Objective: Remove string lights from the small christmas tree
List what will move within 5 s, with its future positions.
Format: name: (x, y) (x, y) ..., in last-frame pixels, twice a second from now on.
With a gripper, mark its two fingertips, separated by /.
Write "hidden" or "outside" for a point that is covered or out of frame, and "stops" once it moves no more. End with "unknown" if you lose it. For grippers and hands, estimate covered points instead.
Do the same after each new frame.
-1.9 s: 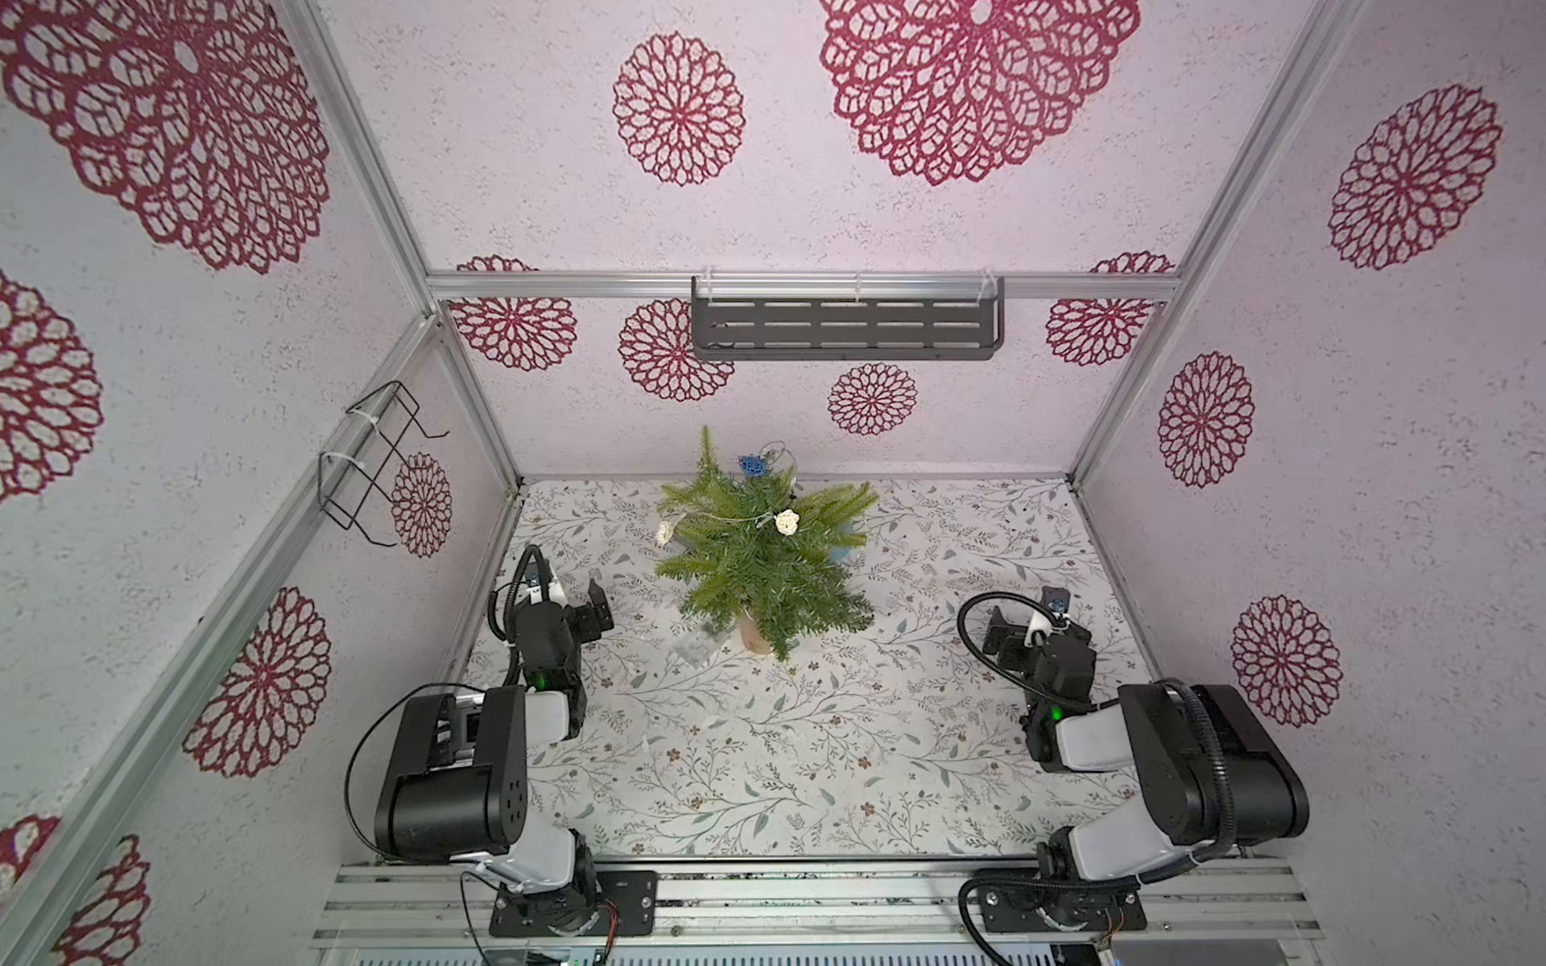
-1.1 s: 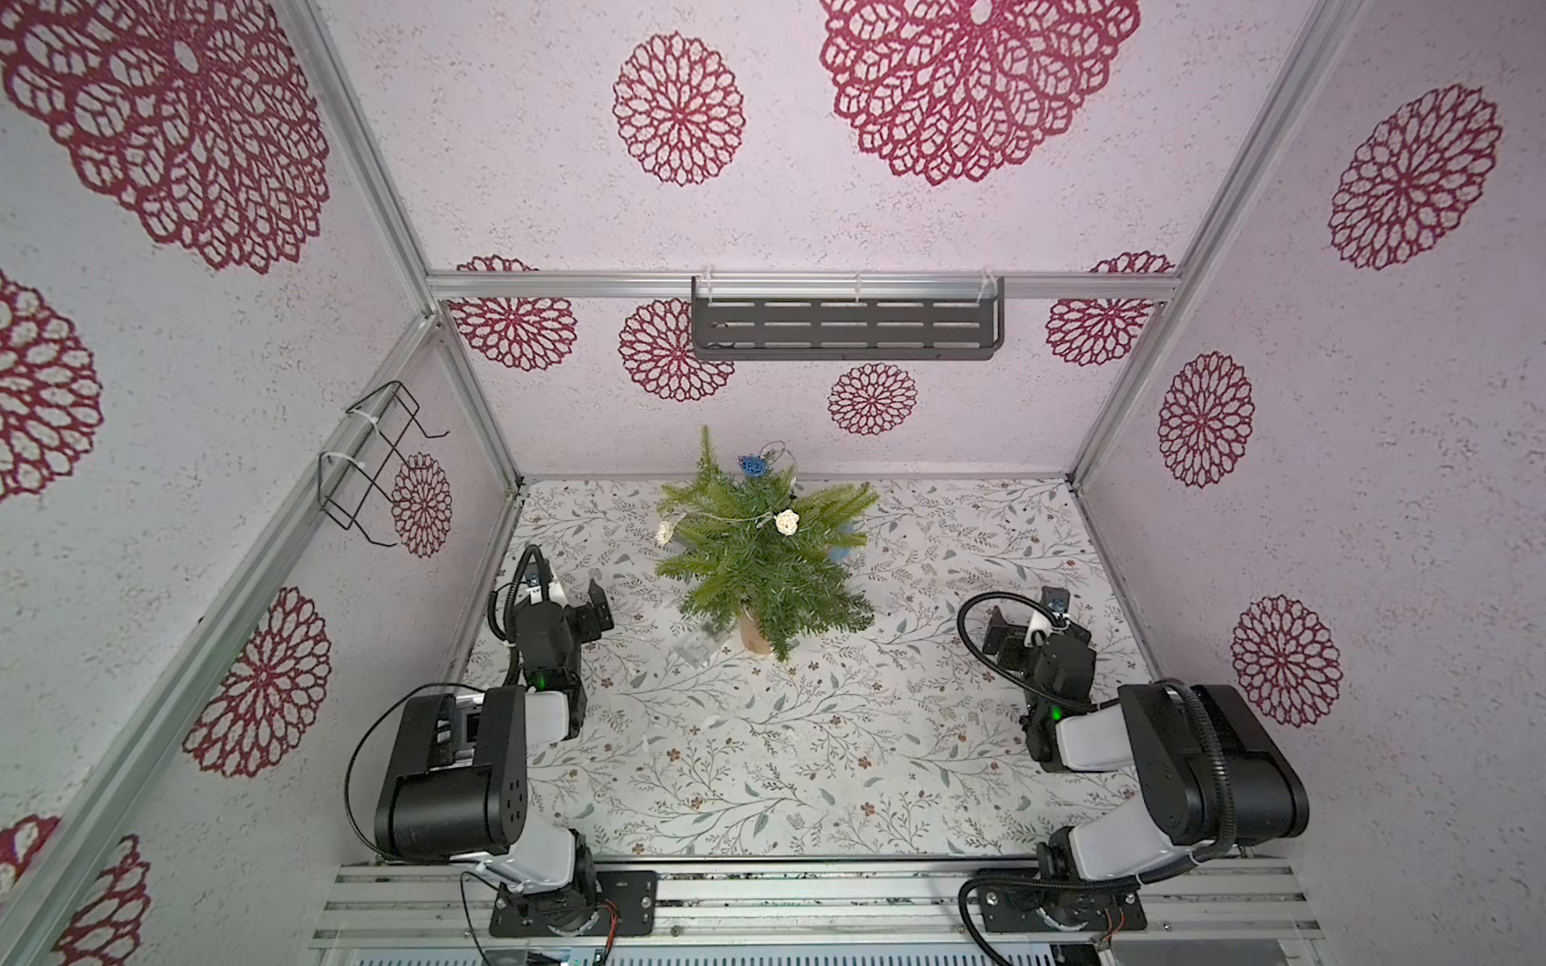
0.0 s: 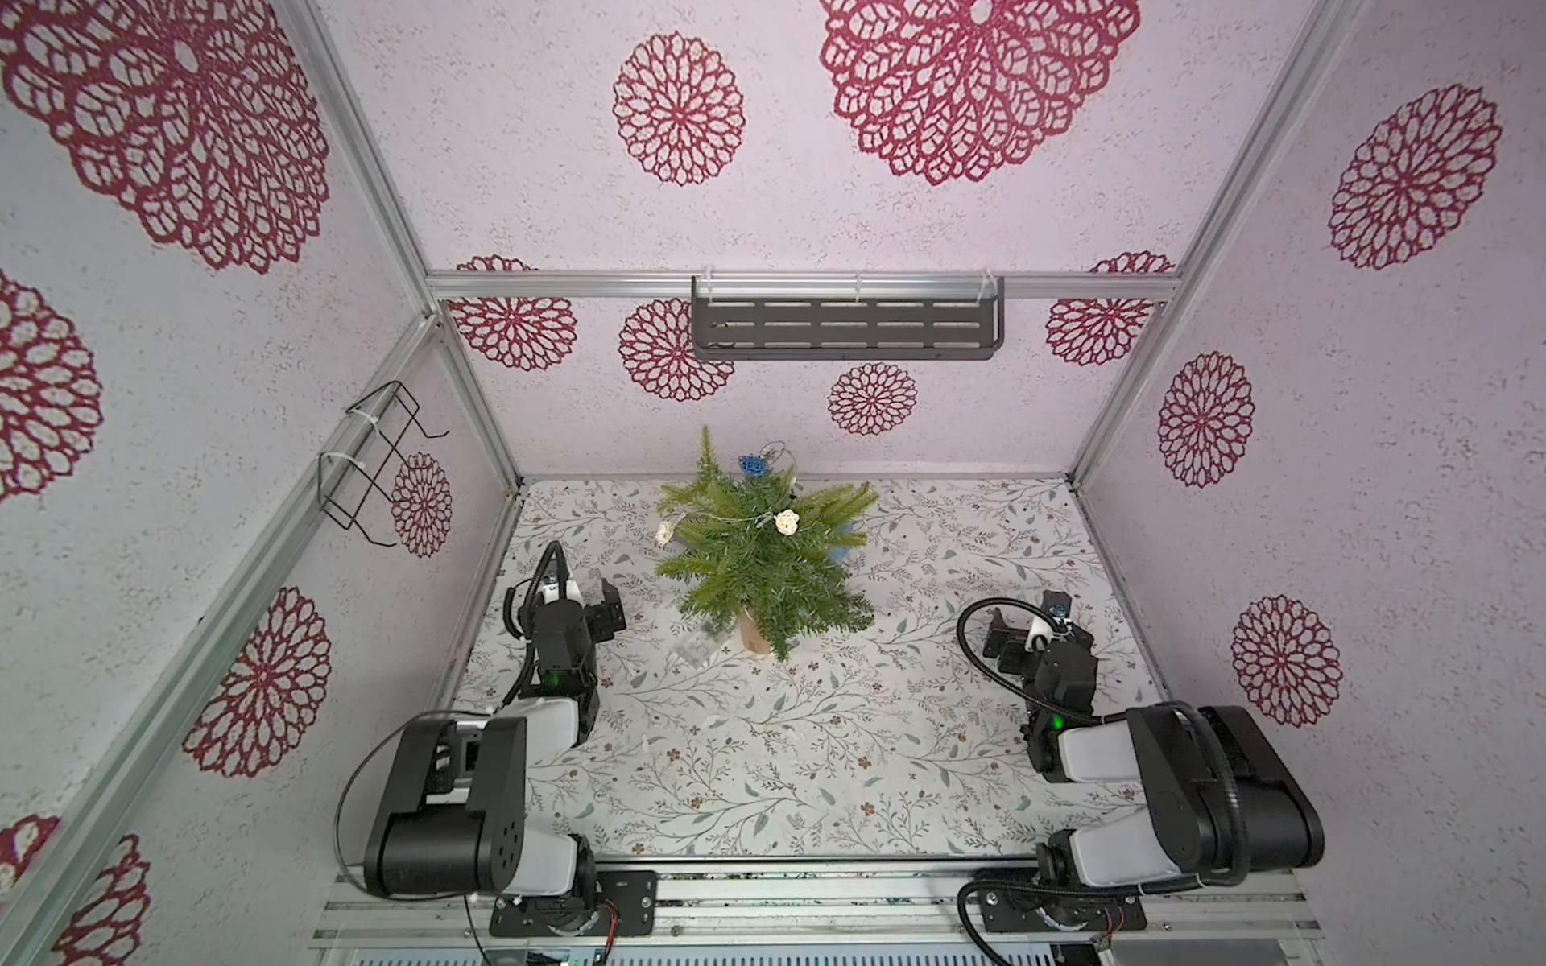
robot's left gripper: (540, 596)/(601, 583) (541, 588)/(604, 565) (580, 564)/(641, 555) (657, 546)/(705, 553) stops
robot's right gripper: (997, 612)/(1060, 620) (1001, 571)/(1059, 583) (973, 521)/(1017, 526) (862, 479)/(892, 474) (789, 451)/(813, 444) (781, 463)/(795, 459) (784, 460)/(788, 459) (779, 443)/(781, 443) (766, 433)/(768, 433) (768, 443)/(770, 443) (763, 427)/(765, 426)

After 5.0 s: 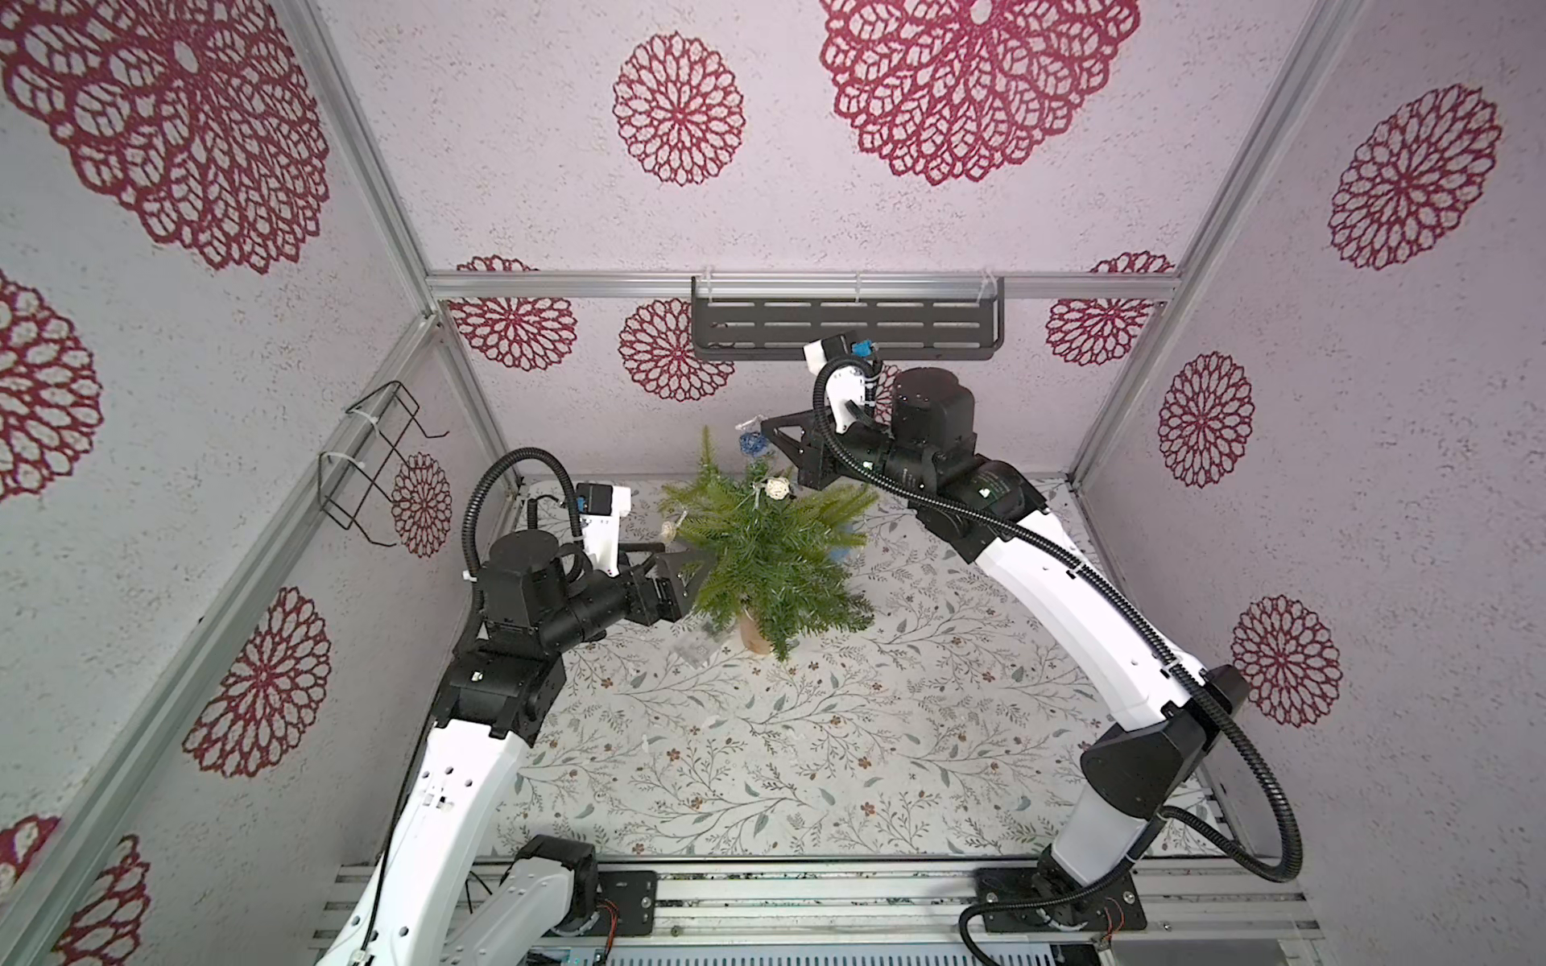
string lights with blue and white balls: (756, 490) (751, 483) (737, 483) (734, 478) (734, 478) (728, 480) (720, 486) (709, 501) (692, 525) (686, 536) (681, 546)
robot's left gripper: (664, 548)/(713, 557) (658, 547)/(708, 553) (665, 528)/(710, 553) (664, 485)/(705, 512) (672, 462)/(701, 485) (683, 475)/(694, 485) (676, 470)/(679, 472) (656, 450)/(658, 452) (647, 443)/(649, 444) (628, 440)/(630, 442) (620, 463)/(622, 464)
robot's right gripper: (763, 427)/(765, 426) (750, 412)/(752, 411) (730, 408)/(731, 407) (719, 408)/(720, 407) (718, 409)/(719, 408) (718, 409)/(719, 408) (718, 416)/(719, 415) (712, 473)/(716, 470) (686, 526)/(699, 513) (684, 571)/(702, 550) (725, 551)/(748, 524)

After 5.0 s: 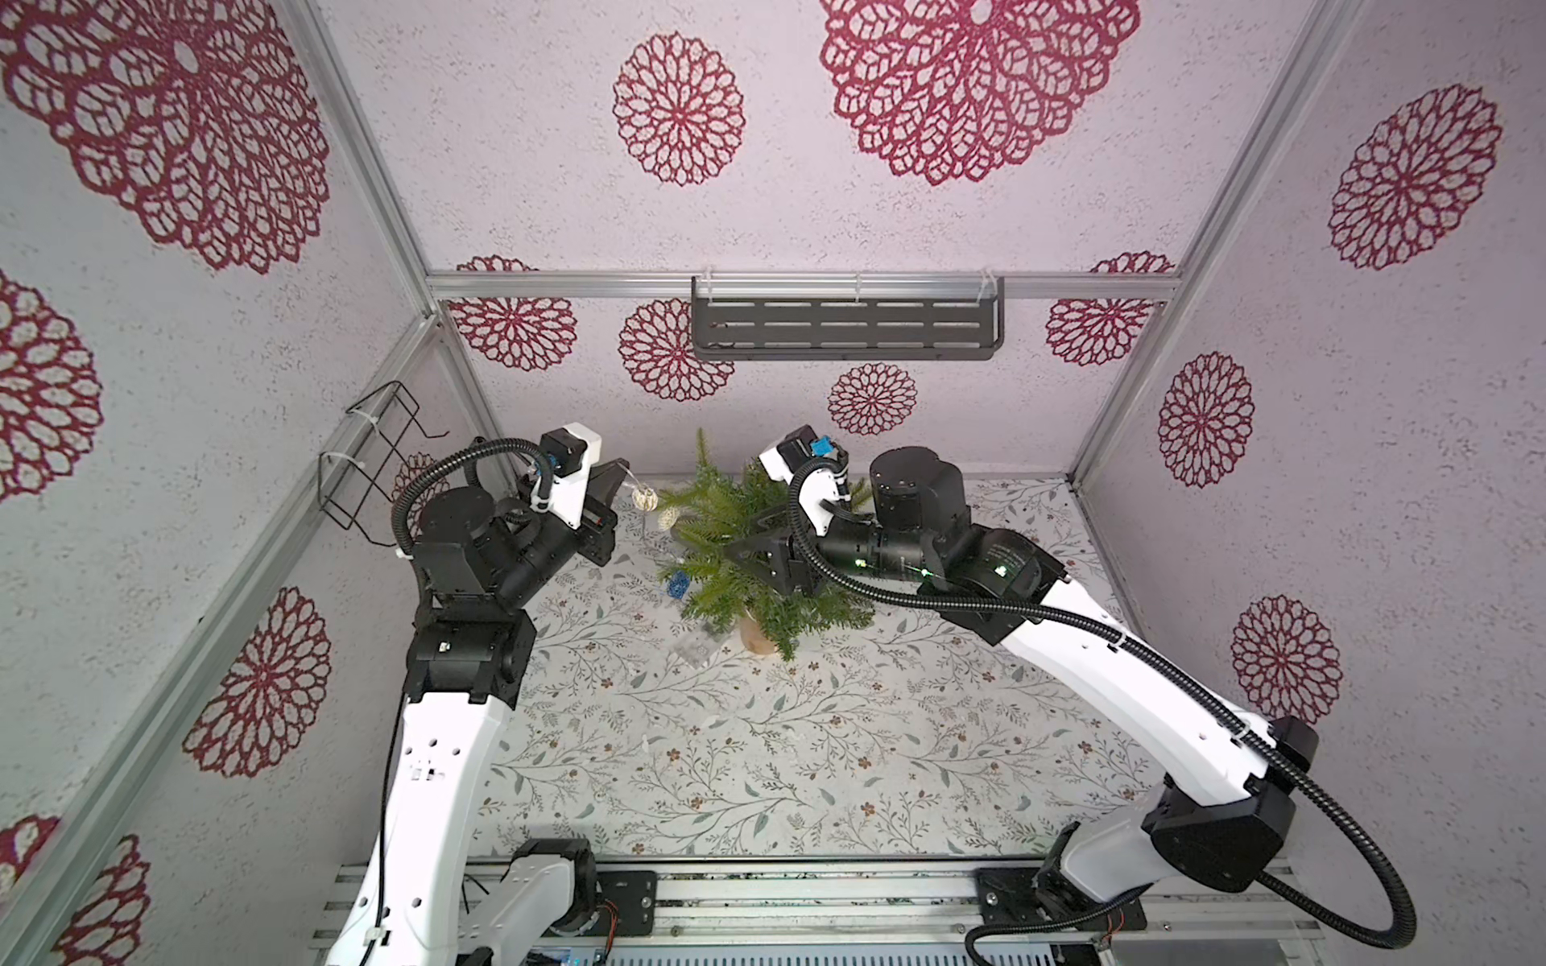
string lights with blue and white balls: (681, 546) (672, 563) (670, 572) (668, 583) (664, 587) (662, 587) (654, 564) (641, 534) (634, 521) (645, 501) (674, 465)
robot's left gripper: (620, 463)/(622, 464) (600, 501)/(602, 502) (604, 521)/(606, 522) (606, 564)/(608, 566) (584, 581)/(586, 583) (567, 591)/(569, 592) (552, 528)/(554, 529) (559, 465)/(561, 466) (565, 459)/(568, 460) (585, 419)/(587, 420) (633, 362)/(635, 363)
robot's right gripper: (725, 551)/(748, 524) (740, 552)/(769, 526) (760, 543)/(794, 516) (768, 546)/(804, 519) (773, 552)/(811, 526) (775, 554)/(815, 529) (779, 550)/(820, 524) (778, 545)/(819, 518) (782, 547)/(825, 520) (809, 524)/(853, 503) (845, 489)/(891, 474)

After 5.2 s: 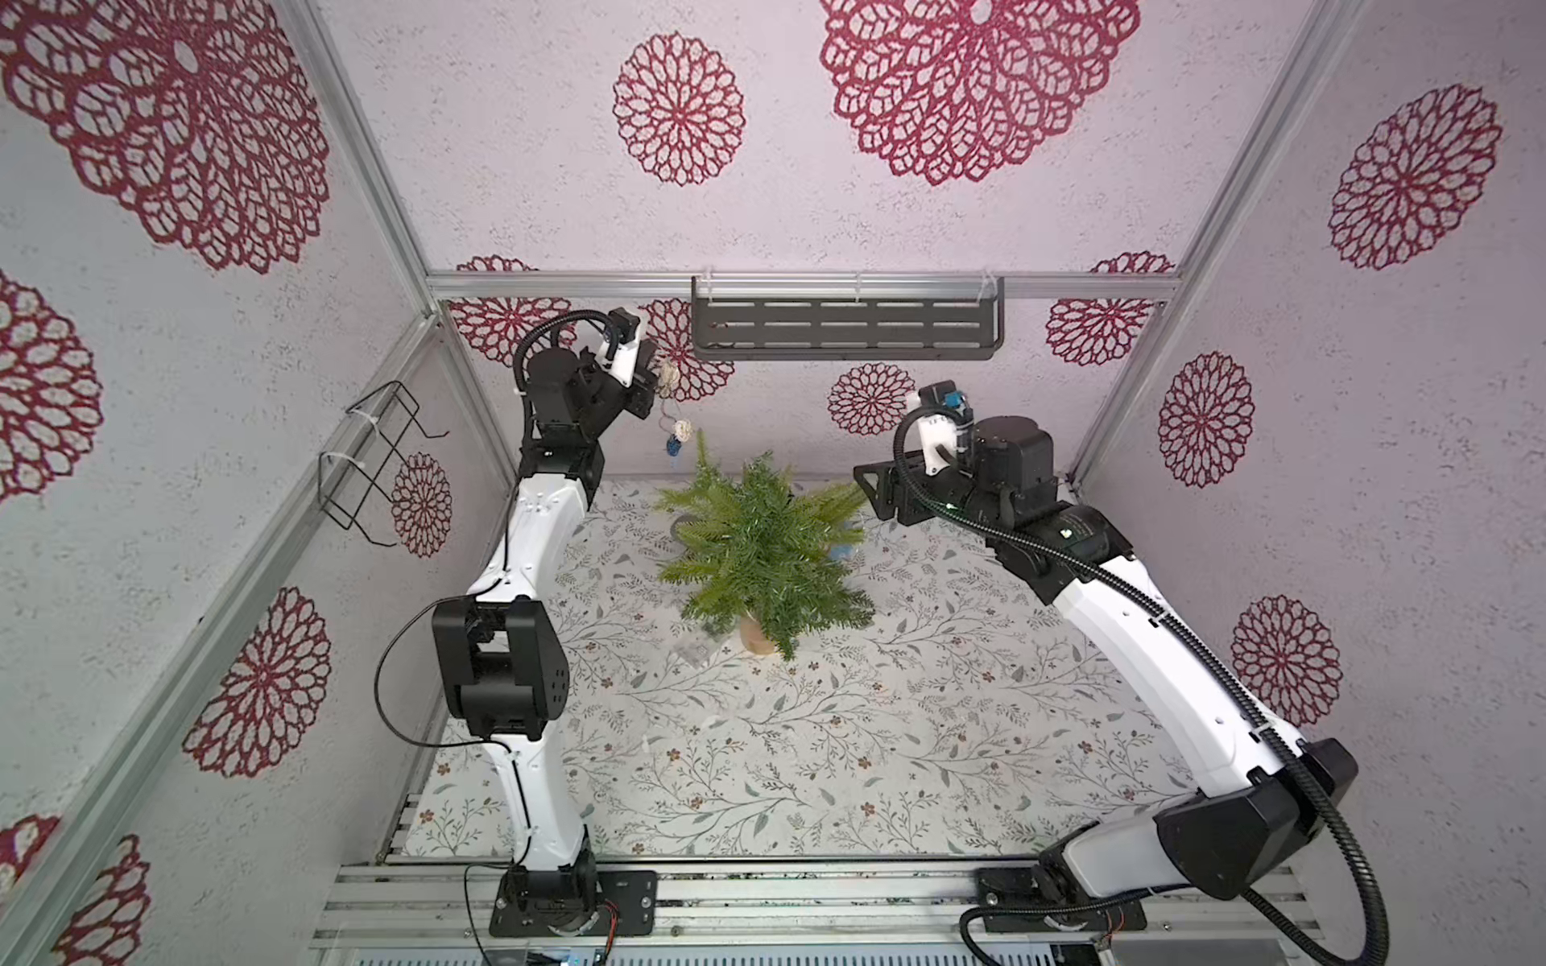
string lights with blue and white balls: (688, 449) (737, 436) (766, 431) (796, 430) (793, 442) (790, 454) stops
robot's left gripper: (652, 341)/(654, 342) (720, 326)/(722, 328) (749, 322)/(751, 323) (796, 322)/(798, 323) (777, 332)/(779, 333) (777, 324)/(778, 325) (776, 328)/(777, 329) (782, 331)/(784, 332) stops
robot's right gripper: (858, 471)/(903, 459) (867, 407)/(902, 402) (824, 413)/(850, 406) (811, 402)/(832, 394) (804, 404)/(823, 397) (793, 411)/(808, 400) (789, 410)/(802, 398) (788, 396)/(800, 385) (790, 396)/(798, 390) (782, 400)/(788, 393) (778, 402)/(787, 391)

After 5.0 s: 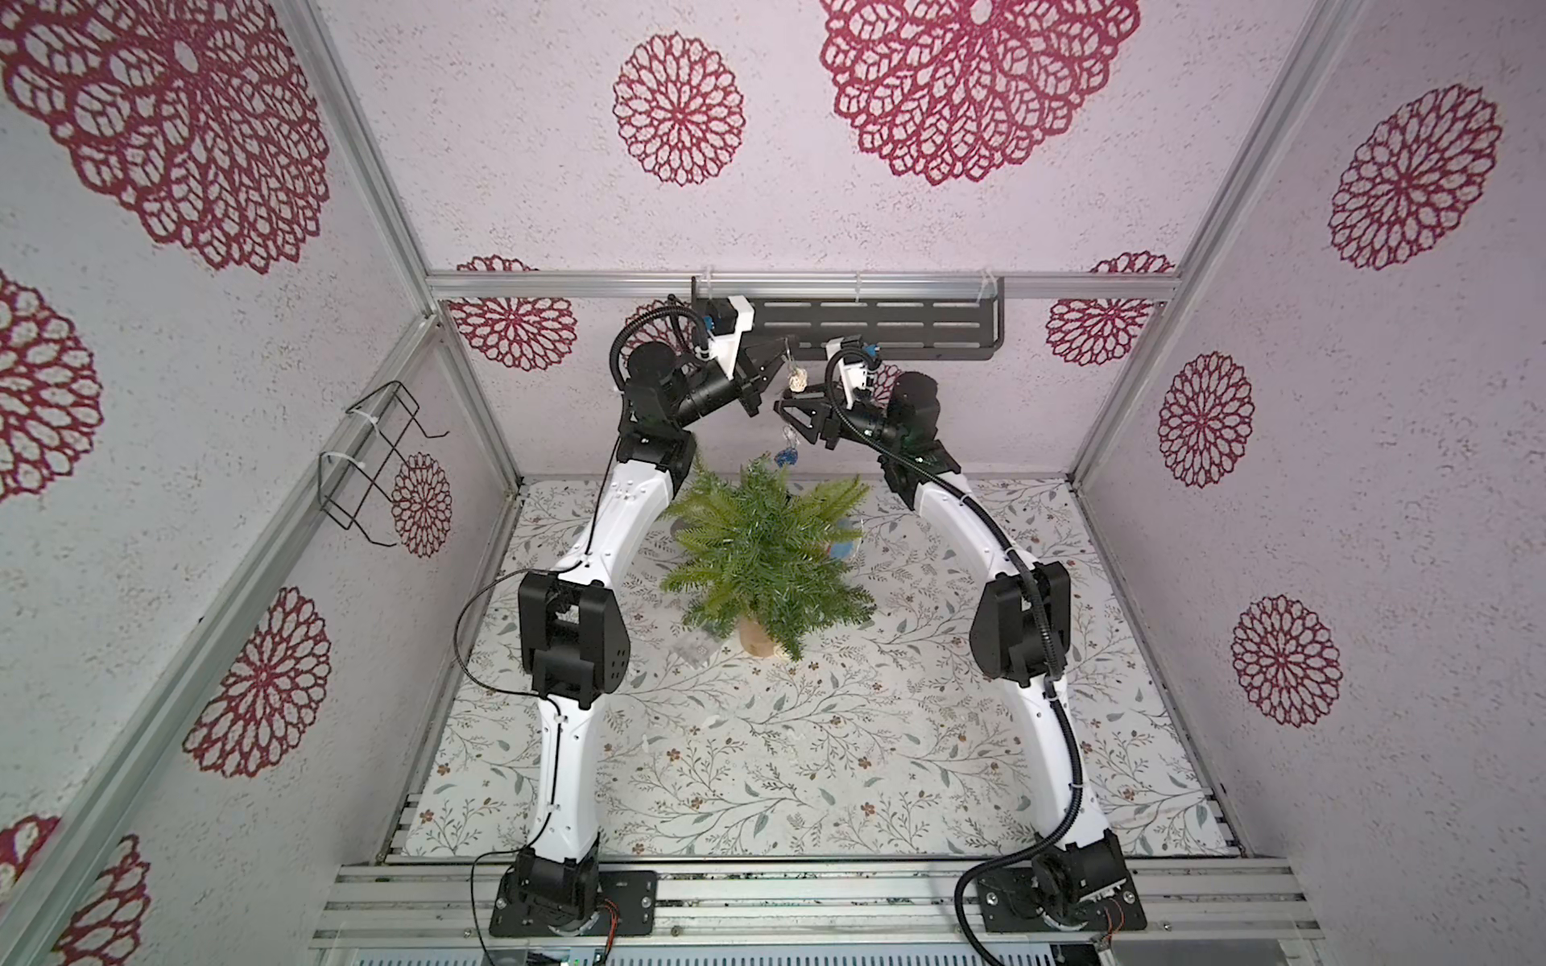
string lights with blue and white balls: (800, 461) (796, 465) (806, 468) (822, 471) (827, 469) (841, 458) (858, 452) (882, 452) (896, 449) (915, 450) (935, 464)
robot's left gripper: (792, 337)/(793, 339) (777, 339)/(784, 347) (732, 334)/(771, 359) (684, 331)/(737, 354) (610, 392)/(667, 394) (594, 508)/(654, 500) (625, 564)/(677, 563) (659, 592)/(705, 601) (665, 602)/(708, 612) stops
robot's right gripper: (778, 402)/(787, 391) (792, 395)/(793, 394) (811, 369)/(813, 368) (825, 358)/(827, 358) (847, 343)/(849, 343) (879, 313)/(881, 312) (914, 300)/(917, 299) (942, 294)/(945, 293) (971, 285)/(974, 284) (1011, 299)/(1014, 298) (1049, 325)/(1053, 324)

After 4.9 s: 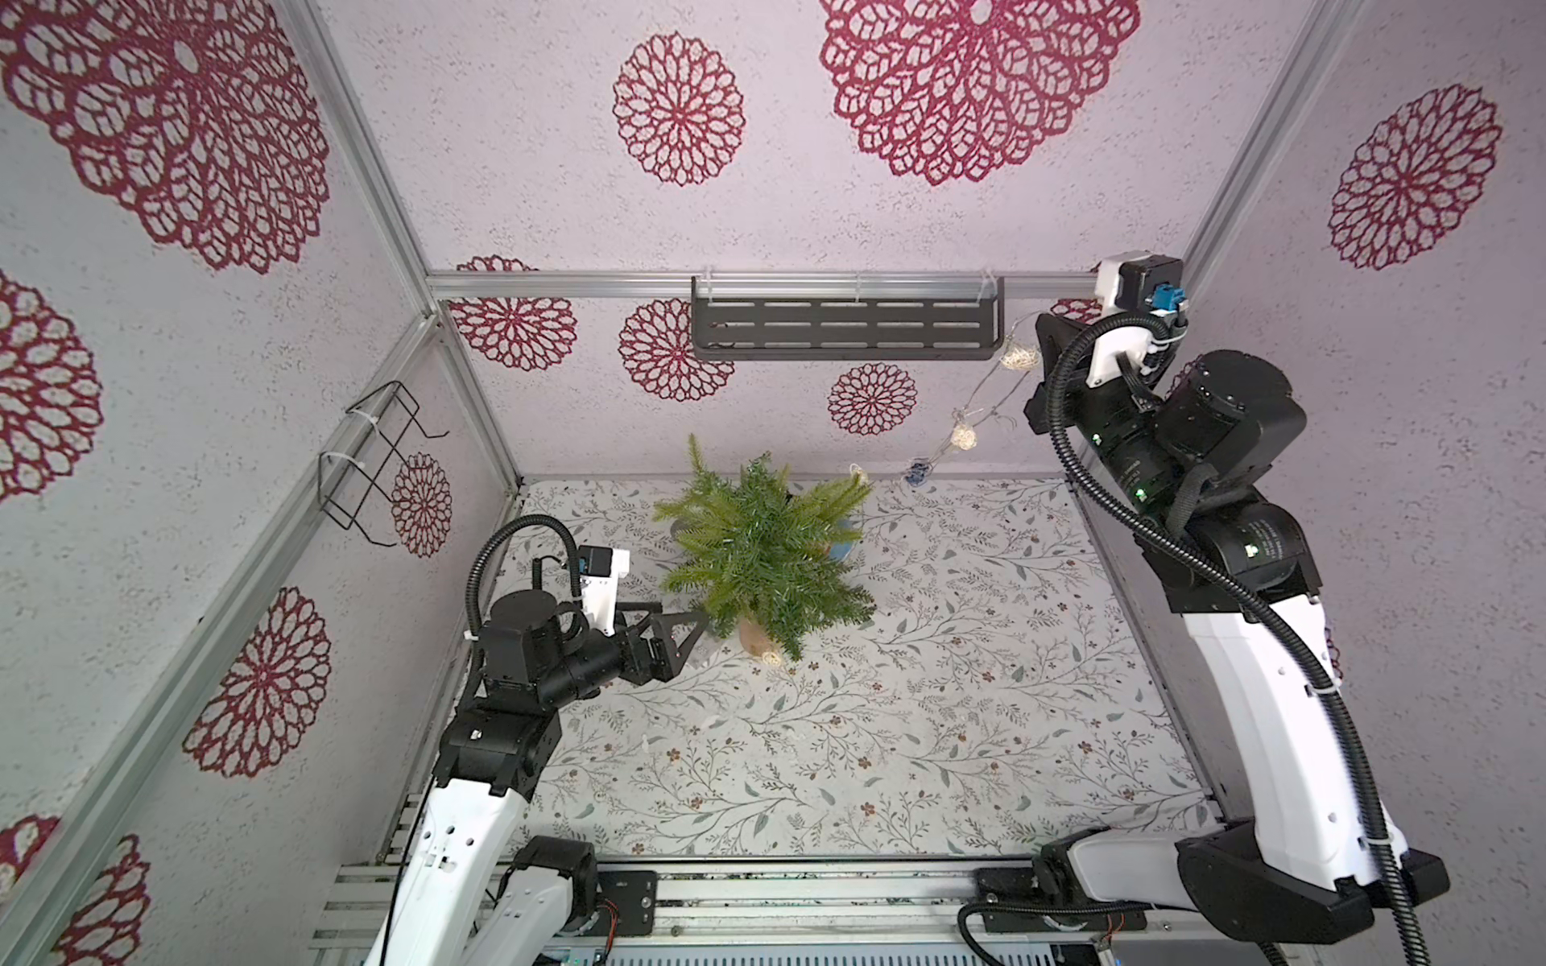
string lights with blue and white balls: (932, 461) (944, 473) (964, 481) (966, 546) (960, 520) (940, 483) (937, 408) (946, 466) (952, 543) (940, 594) (942, 594)
robot's right gripper: (1042, 320)/(1046, 319) (1071, 352)/(1074, 352) (1115, 361)/(1119, 361) (1069, 445)/(1073, 444) (1062, 444)/(1065, 444) (1034, 316)/(1037, 315) (1019, 233)/(1022, 232) (1033, 257)/(1036, 257) (1047, 388)/(1050, 388) (1029, 545)/(1035, 546) (1031, 570)/(1069, 584)

